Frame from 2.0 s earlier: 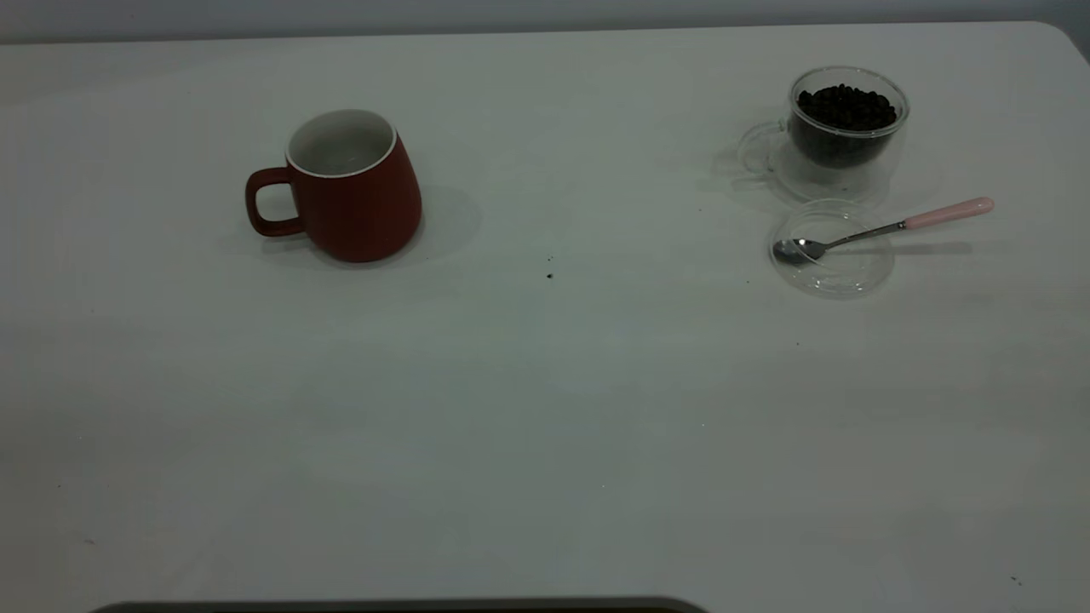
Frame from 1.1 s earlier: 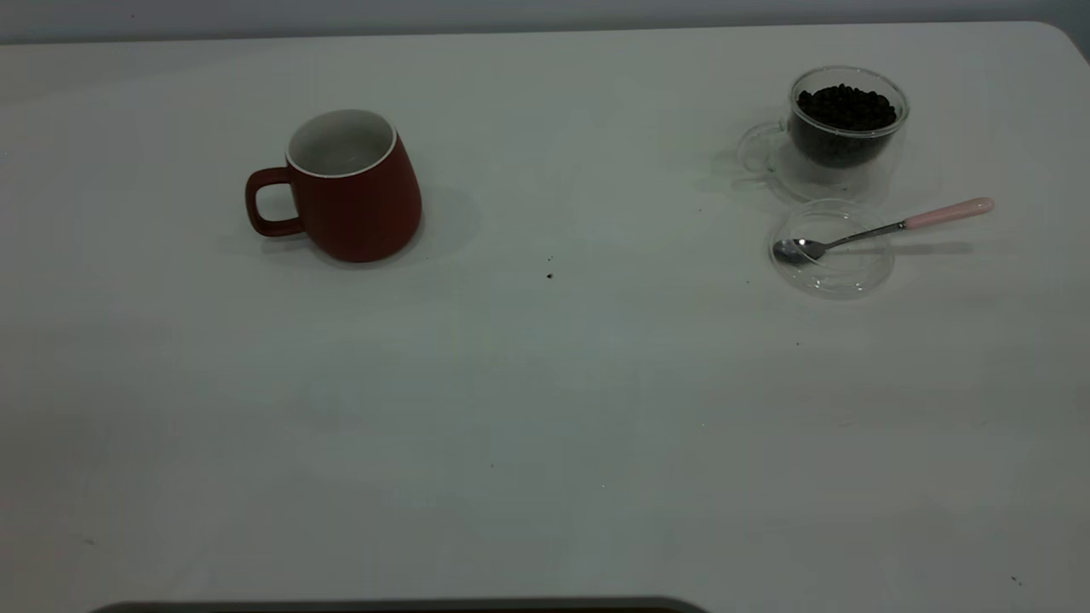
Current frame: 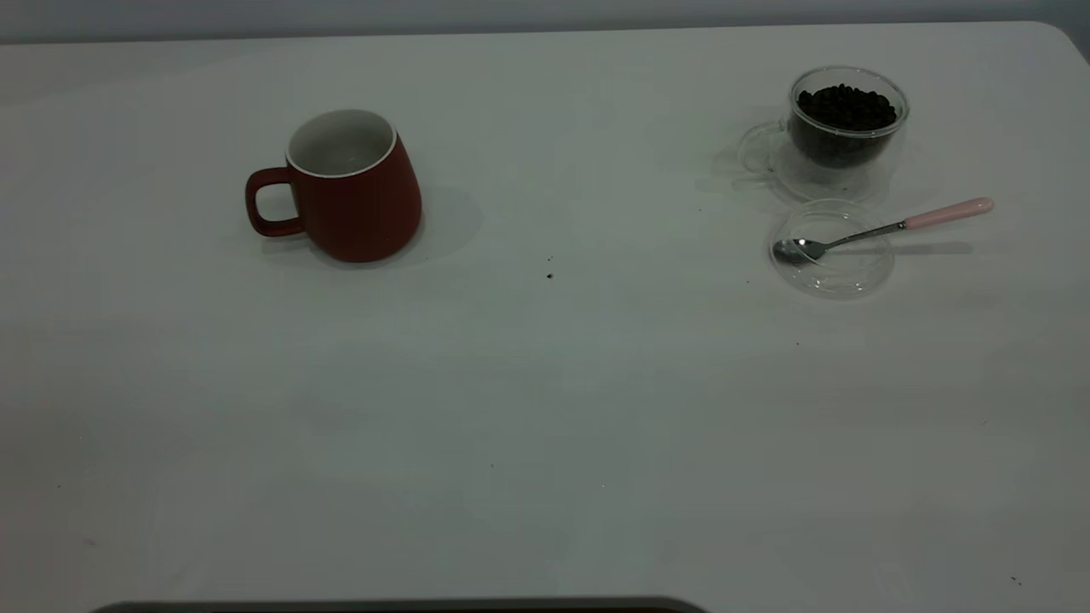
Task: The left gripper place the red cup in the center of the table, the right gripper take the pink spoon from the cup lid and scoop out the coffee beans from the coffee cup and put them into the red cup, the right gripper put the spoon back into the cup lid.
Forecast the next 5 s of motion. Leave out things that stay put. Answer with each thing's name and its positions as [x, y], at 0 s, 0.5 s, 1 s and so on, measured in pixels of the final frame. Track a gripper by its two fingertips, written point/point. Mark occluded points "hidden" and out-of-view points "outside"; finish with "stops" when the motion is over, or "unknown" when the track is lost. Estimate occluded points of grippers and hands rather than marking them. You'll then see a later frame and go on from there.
red cup: [344, 186] [344, 186] [344, 186] [344, 186] [344, 186] [344, 186] [370, 186] [476, 186] [497, 186] stops
robot's left gripper: outside outside outside outside/[46, 71] [167, 141]/[197, 183] [223, 151]/[245, 198] [304, 166]/[310, 220] [419, 156]/[421, 215] [425, 153]/[435, 207] outside/[388, 51] outside

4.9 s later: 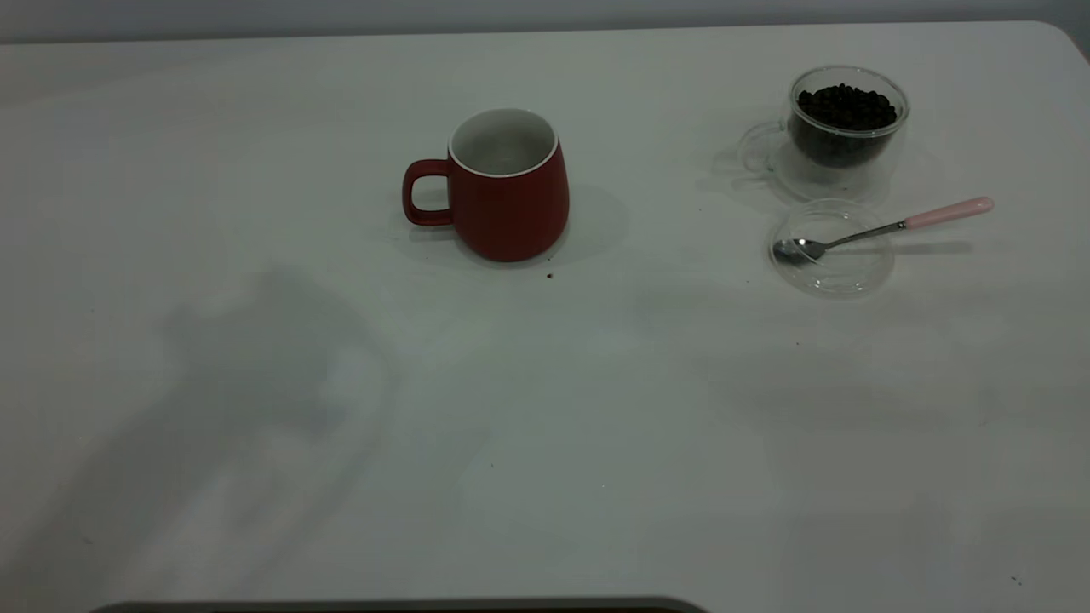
robot's right gripper: outside outside outside outside outside outside outside outside outside outside/[1071, 9] [1001, 147]/[1053, 172]

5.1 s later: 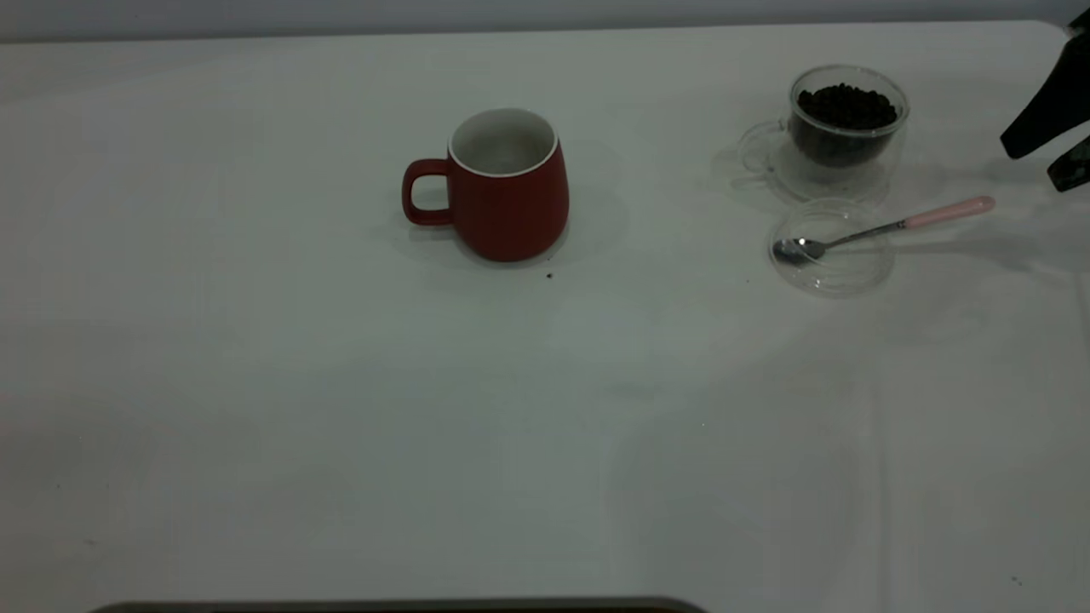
pink-handled spoon: [882, 232] [882, 232] [882, 232] [879, 232] [873, 232] [880, 218] [925, 97] [920, 71] [907, 80] [900, 103] [902, 103]
robot's right gripper: [1006, 145]/[1052, 175] [977, 163]/[1008, 200] [952, 186]/[980, 225] [925, 193]/[948, 233] [921, 201]/[939, 232] [930, 204]/[933, 211] [1010, 69]/[1014, 75] outside [968, 60]/[973, 67] [955, 89]/[960, 96] [956, 87]/[961, 96]

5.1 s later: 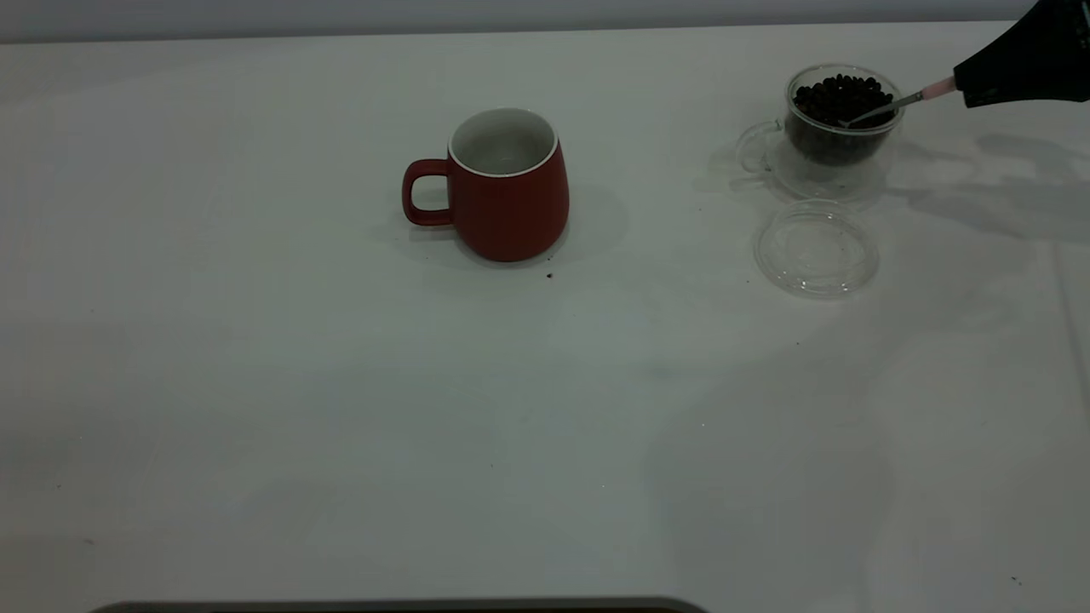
pink-handled spoon: [903, 102] [917, 81] [937, 70] hidden hidden hidden hidden hidden [597, 71] [706, 39] [811, 80]
spoonful of coffee beans: [823, 119] [827, 105] [841, 89] hidden hidden hidden hidden hidden [489, 126] hidden hidden
robot's right gripper: [960, 85]/[964, 94] [982, 65]/[986, 76] [1010, 55]/[1012, 66] [1000, 35]/[1002, 47] outside/[907, 11] outside outside [633, 38]/[639, 49] [627, 45]/[634, 50] outside [977, 60]/[983, 65]

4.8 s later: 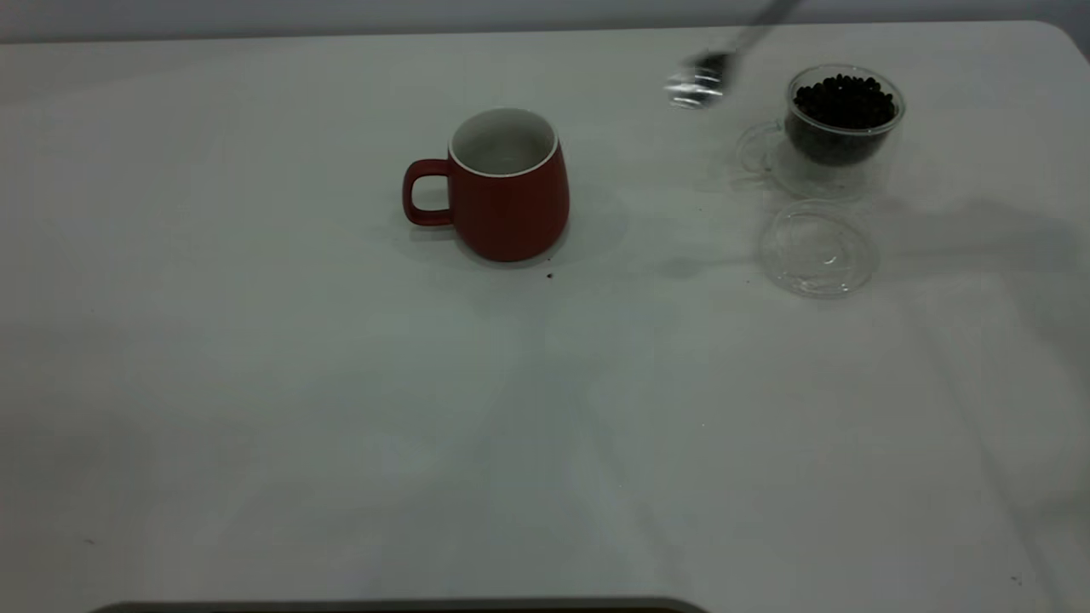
pink-handled spoon: [763, 22] [864, 143] [887, 215] [865, 235] [869, 249] stops
robot's right gripper: outside [970, 133]/[976, 139] [947, 198]/[954, 204] [928, 223]/[938, 234] [925, 228]/[957, 253] [929, 193]/[969, 210] outside outside outside outside outside

